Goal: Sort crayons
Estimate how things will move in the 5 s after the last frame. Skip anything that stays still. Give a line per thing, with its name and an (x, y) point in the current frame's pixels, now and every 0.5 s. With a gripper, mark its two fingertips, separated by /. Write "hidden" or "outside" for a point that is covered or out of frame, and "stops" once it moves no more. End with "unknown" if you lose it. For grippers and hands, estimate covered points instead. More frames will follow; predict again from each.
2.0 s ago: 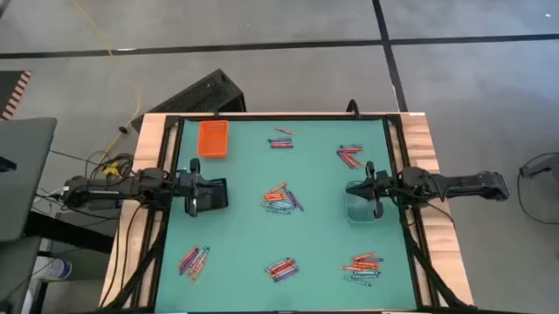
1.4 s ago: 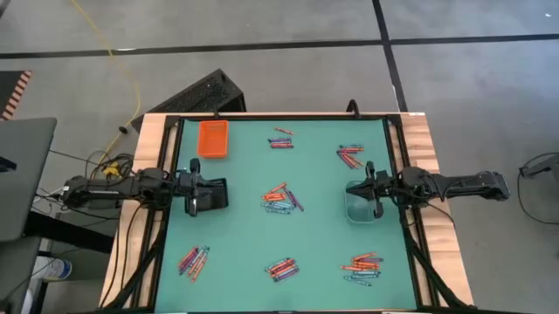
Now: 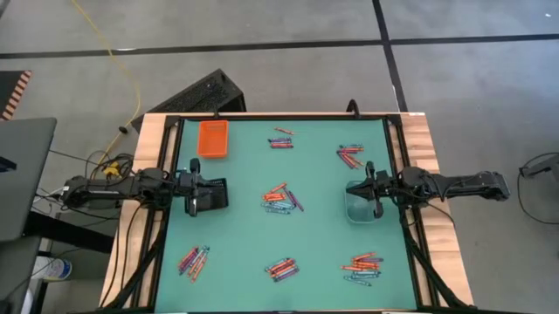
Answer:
robot's left gripper: (221, 188)/(221, 188) (221, 188)/(221, 188) (221, 188)/(221, 188) (221, 185)/(221, 185) (217, 163)/(217, 163) (234, 152)/(234, 152) (250, 149)/(250, 149) (248, 149)/(250, 154) stops
robot's right gripper: (347, 191)/(347, 191) (347, 191)/(347, 191) (347, 191)/(347, 191) (349, 185)/(349, 185) (359, 151)/(359, 151) (335, 143)/(335, 143) (330, 139)/(333, 133) (345, 142)/(348, 134) (347, 147)/(349, 142) (341, 157)/(344, 153) (338, 159)/(341, 155)

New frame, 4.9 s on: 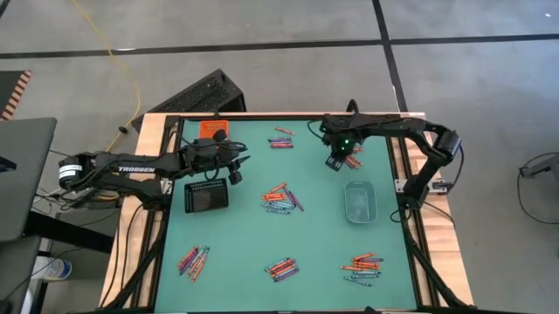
purple crayon: (346, 160) (347, 161) (345, 163) (344, 165) (308, 164) (271, 174) (258, 190) (253, 198) (253, 196) stops
robot's left gripper: (248, 149)/(250, 155) (247, 149)/(250, 155) (247, 150)/(250, 156) (247, 150)/(250, 156) (254, 162)/(254, 169) (253, 167)/(253, 173) (255, 187)/(254, 193) (254, 198)/(253, 205) (254, 197)/(253, 204) (255, 193)/(254, 200) (257, 191)/(257, 198)
robot's right gripper: (337, 159)/(340, 154) (338, 158)/(342, 154) (339, 160)/(341, 157) (338, 161)/(338, 160) (304, 156)/(304, 156) (268, 171)/(268, 171) (256, 187)/(256, 187) (253, 196)/(253, 196) (253, 195)/(253, 195) (253, 191)/(253, 191) (252, 187)/(252, 187)

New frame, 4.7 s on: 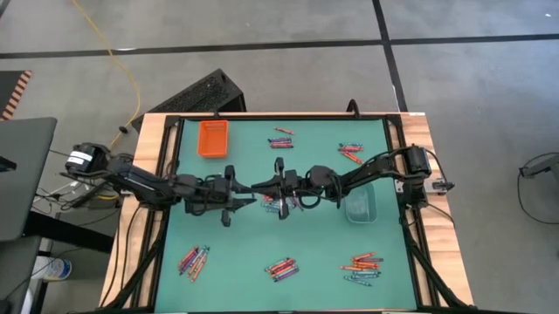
purple crayon: (252, 193) (251, 191) (250, 190) (242, 186) (231, 181) hidden hidden hidden (211, 204) stops
robot's left gripper: (257, 192)/(257, 199) (257, 192)/(257, 196) (257, 195)/(257, 196) (244, 188)/(244, 189) (214, 194)/(215, 195) (206, 199)/(207, 202) (200, 200)/(202, 207) (209, 212)/(211, 219) (211, 261)/(211, 269) (197, 274)/(198, 281) (194, 275)/(196, 282)
robot's right gripper: (253, 188)/(253, 188) (252, 188)/(252, 188) (252, 189)/(252, 185) (280, 192)/(280, 182) (296, 212)/(295, 201) (293, 215)/(293, 205) (292, 215)/(292, 204) (293, 218)/(293, 208) (298, 254)/(297, 243) (294, 247)/(294, 236) (294, 246)/(294, 235)

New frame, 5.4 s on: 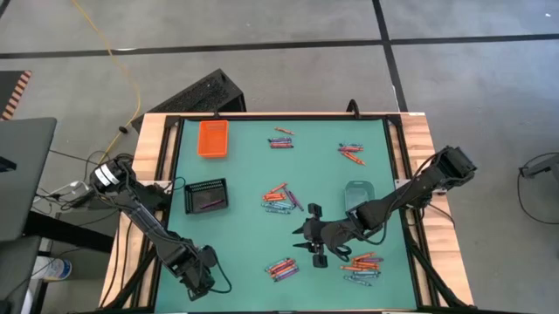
robot's left gripper: (195, 274)/(197, 280) (194, 273)/(196, 278) (194, 269)/(195, 274) (198, 271)/(198, 272) (237, 231)/(237, 232) (218, 144)/(218, 144) (206, 138)/(207, 139) (208, 136)/(212, 138) (253, 166)/(255, 170) (280, 178)/(281, 182) (280, 179)/(281, 184)
robot's right gripper: (294, 246)/(294, 235) (295, 246)/(295, 235) (295, 246)/(295, 235) (297, 245)/(296, 234) (298, 244)/(297, 233) (298, 237)/(297, 226) (293, 215)/(292, 205) (299, 215)/(299, 205) (301, 230)/(302, 220) (308, 236)/(308, 226) (306, 232)/(307, 222)

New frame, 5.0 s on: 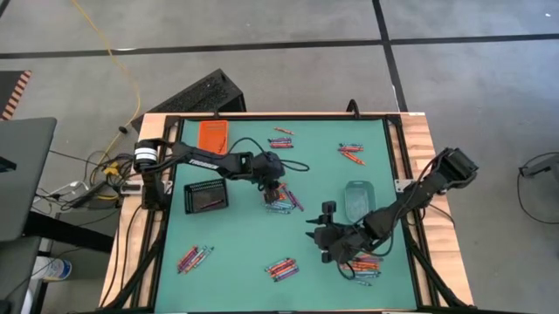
orange crayon: (277, 188) (275, 187) (274, 186) (274, 185) hidden hidden hidden (211, 143) stops
robot's left gripper: (280, 179)/(281, 184) (277, 183)/(279, 188) (272, 184)/(273, 189) (272, 183)/(272, 184) (243, 139)/(244, 139) (215, 130)/(217, 131) (213, 131)/(217, 133) (234, 152)/(237, 156) (234, 234)/(232, 241) (232, 239)/(230, 246) (232, 239)/(231, 245)
robot's right gripper: (306, 232)/(307, 222) (306, 232)/(306, 221) (306, 232)/(306, 221) (306, 232)/(306, 222) (304, 231)/(305, 221) (302, 227)/(304, 217) (304, 227)/(305, 217) (310, 251)/(308, 241) (336, 272)/(337, 262) (345, 275)/(345, 264) (345, 272)/(345, 265)

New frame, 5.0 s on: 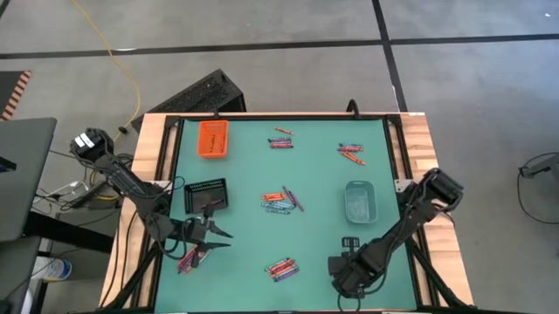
orange crayon: hidden hidden (302, 250) (268, 250) (260, 231) (259, 224) hidden hidden hidden (206, 143) hidden
robot's left gripper: (232, 239)/(231, 245) (233, 237)/(231, 244) (242, 224)/(241, 231) (248, 240)/(246, 247) (251, 235)/(249, 242) (256, 230)/(254, 236) (257, 230)/(256, 231) (238, 163)/(239, 164) (210, 135)/(210, 135) (209, 135)/(214, 136) (215, 148)/(220, 152)
robot's right gripper: (345, 272)/(345, 265) (331, 261)/(331, 261) (291, 251)/(291, 250) (259, 253)/(259, 253) (250, 234)/(250, 234) (248, 226)/(248, 225) (249, 227)/(249, 224) (282, 220)/(281, 210) (284, 236)/(283, 227) (284, 239)/(282, 231) (294, 241)/(292, 233)

